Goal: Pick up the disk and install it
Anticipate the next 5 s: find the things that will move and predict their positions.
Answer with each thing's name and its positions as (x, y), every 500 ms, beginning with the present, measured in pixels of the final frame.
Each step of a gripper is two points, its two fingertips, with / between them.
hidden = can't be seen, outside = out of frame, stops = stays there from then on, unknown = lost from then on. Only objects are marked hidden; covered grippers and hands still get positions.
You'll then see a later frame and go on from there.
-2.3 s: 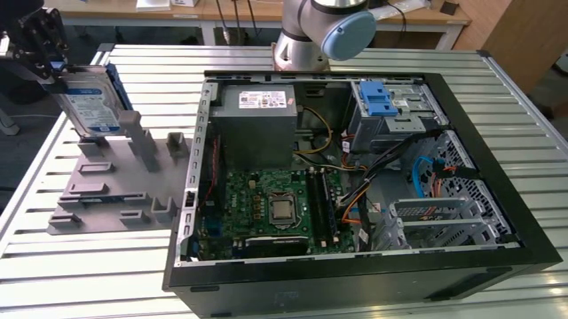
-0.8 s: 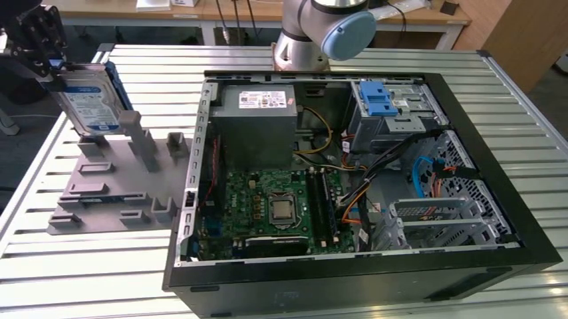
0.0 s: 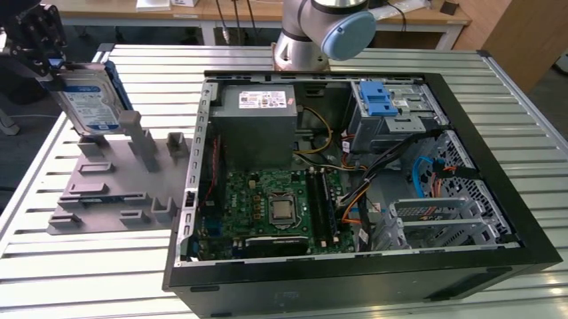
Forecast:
hard disk in blue caddy: (92, 98) (91, 97) (90, 95) (89, 93) (89, 92) (88, 91) stops
gripper: (68, 82)/(62, 93) (68, 81)/(61, 91) (66, 78)/(59, 89) (65, 76)/(58, 87) (63, 74)/(57, 85) (63, 73)/(56, 84) (63, 73)/(56, 83) (62, 72)/(55, 83) (61, 71)/(54, 81) stops

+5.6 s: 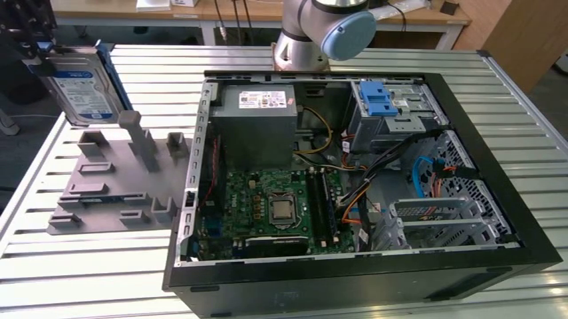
hard disk in blue caddy: (86, 86) (85, 84) (85, 82) (84, 80) (82, 78) (81, 75) (79, 72) (78, 69) (77, 67) (76, 65) (75, 62)
gripper: (59, 68)/(52, 78) (59, 67)/(51, 77) (57, 65)/(50, 76) (56, 63)/(48, 73) (53, 59)/(46, 69) (51, 55)/(43, 65) (49, 51)/(41, 62) (47, 48)/(39, 58) (46, 46)/(37, 57) (44, 44)/(36, 54) (42, 41)/(34, 51)

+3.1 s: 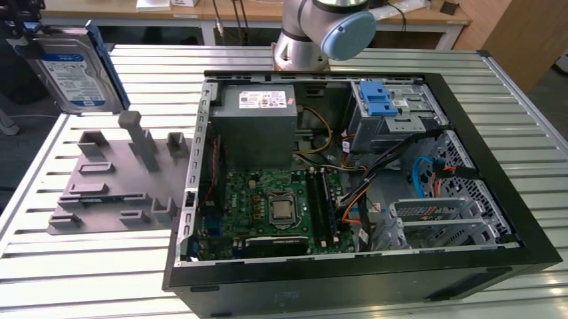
hard disk in blue caddy: (79, 71) (78, 69) (77, 66) (76, 64) (75, 62) (74, 60) (72, 57) (71, 55) (70, 53) stops
gripper: (48, 51)/(40, 61) (46, 48)/(38, 58) (45, 46)/(37, 56) (44, 44)/(36, 54) (42, 40)/(33, 50) (39, 36)/(30, 46) (38, 34)/(29, 44) (36, 32)/(28, 42) (35, 30)/(26, 40) stops

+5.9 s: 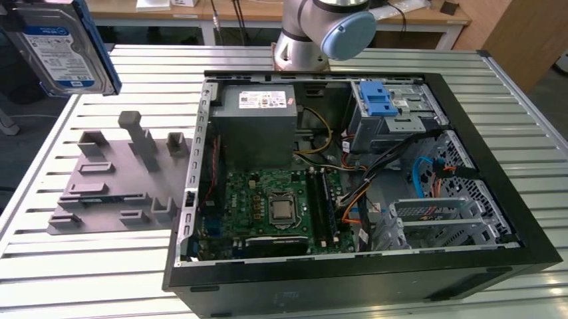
hard disk in blue caddy: (67, 49) (67, 47) (66, 46) (65, 44) (64, 43) (63, 40) (61, 37) (58, 33) (56, 29) (54, 25) (51, 20)
gripper: (32, 24)/(22, 34) (31, 23)/(21, 33) (30, 22)/(20, 32) (29, 21)/(20, 30) (28, 19)/(18, 28) (26, 15)/(16, 25) (23, 12)/(13, 21) (20, 7)/(10, 17) (17, 1)/(6, 11) outside/(2, 5) outside

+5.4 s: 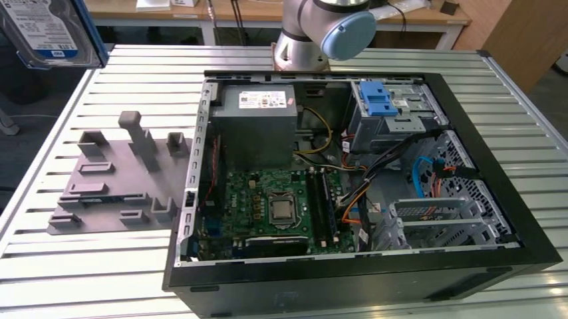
hard disk in blue caddy: (49, 17) (47, 13) (45, 12) (44, 13) (46, 14) (48, 15) (49, 16) (50, 19) (51, 22) (52, 26) (54, 28)

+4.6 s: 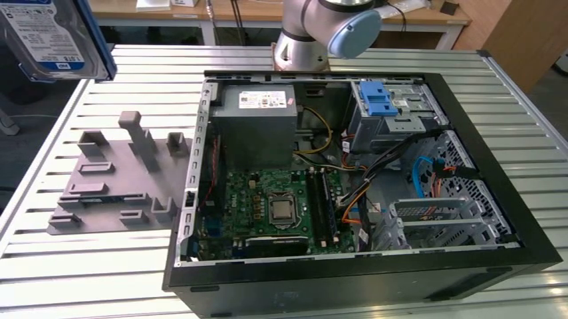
hard disk in blue caddy: (52, 27) (54, 28) (57, 30) (60, 32) (67, 33) (73, 34) (80, 36) (88, 36) (95, 37) (101, 38) (107, 38)
gripper: outside outside outside outside/(5, 9) outside/(12, 10) (32, 0)/(20, 11) (39, 1)/(28, 12) (46, 2)/(35, 13) (54, 2)/(43, 14) (61, 3)/(50, 15) (68, 4)/(58, 16)

